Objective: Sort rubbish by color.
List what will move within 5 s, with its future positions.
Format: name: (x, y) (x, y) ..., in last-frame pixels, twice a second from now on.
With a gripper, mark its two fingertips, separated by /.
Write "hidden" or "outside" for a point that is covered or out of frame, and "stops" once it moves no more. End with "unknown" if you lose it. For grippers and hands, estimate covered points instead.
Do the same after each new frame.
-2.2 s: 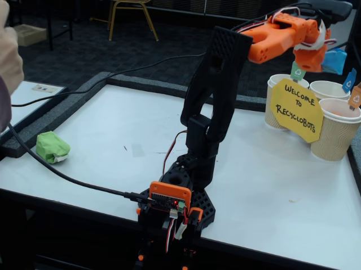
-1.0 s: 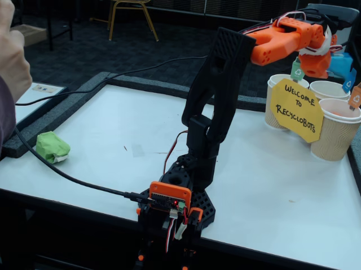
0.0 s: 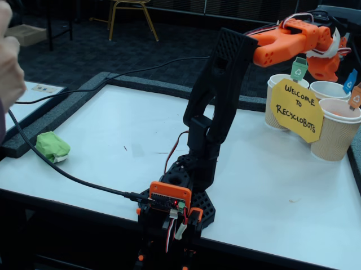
gripper: (338, 76)/(343, 63) (320, 54)/(321, 54) (250, 34)/(250, 33) (188, 53)/(188, 53) (149, 62)/(149, 62) (114, 84)/(114, 84) (95, 117)/(95, 117) (81, 120)/(81, 120) (47, 125)/(47, 125) (45, 142)/(45, 142) (41, 131)/(41, 130)

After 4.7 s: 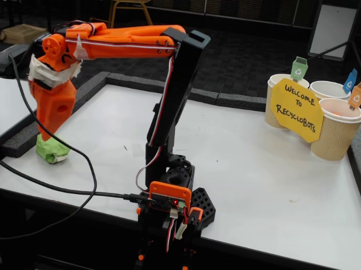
crumpled green paper: (52, 147) (52, 147) (53, 148) (53, 148) (53, 148) (61, 140) (71, 125) (86, 94) (114, 71) (142, 47) (179, 26)
gripper: (44, 140)/(44, 140) (31, 124)/(31, 124) (23, 130)/(30, 117) (43, 149)/(51, 136) (51, 161)/(58, 149) (52, 155)/(54, 152) (75, 135)/(77, 133) (86, 105)/(87, 102) (118, 75)/(120, 72) (145, 66)/(147, 63) (186, 40)/(188, 36)

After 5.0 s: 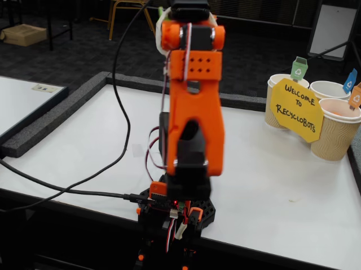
crumpled green paper: (175, 25) (233, 40) (265, 49) (266, 49) (273, 56) (279, 49) (291, 49) (296, 49) (294, 55) (294, 69) (294, 78)
gripper: (183, 41)/(185, 37) (231, 48)/(233, 45) (264, 64)/(266, 60) (263, 59)/(265, 55) (270, 64)/(273, 61) (277, 57)/(279, 54) (289, 58)/(292, 55) (294, 52)/(297, 48) (290, 62)/(296, 54) (289, 65)/(297, 56) (260, 35)/(264, 30)

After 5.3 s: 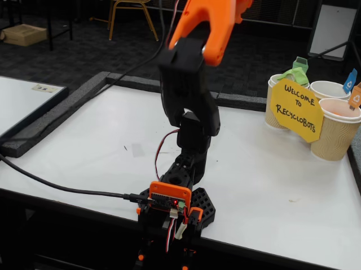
gripper: (242, 21)/(245, 15) (209, 47)/(212, 41) (196, 64)/(199, 58) (157, 83)/(158, 77) (137, 91)/(137, 86) (116, 102)/(116, 97) (109, 105)/(107, 100) (111, 104)/(110, 99) (139, 97)/(139, 92) (193, 96)/(195, 91) (254, 115)/(258, 111)

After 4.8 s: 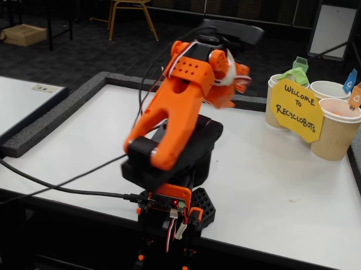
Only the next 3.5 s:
gripper: (231, 104)/(234, 100) (278, 139)/(288, 133) (290, 182)/(304, 177) (279, 160)/(287, 155) (216, 128)/(219, 124) (196, 138)/(196, 138) (207, 140)/(207, 140) (207, 140)/(207, 140)

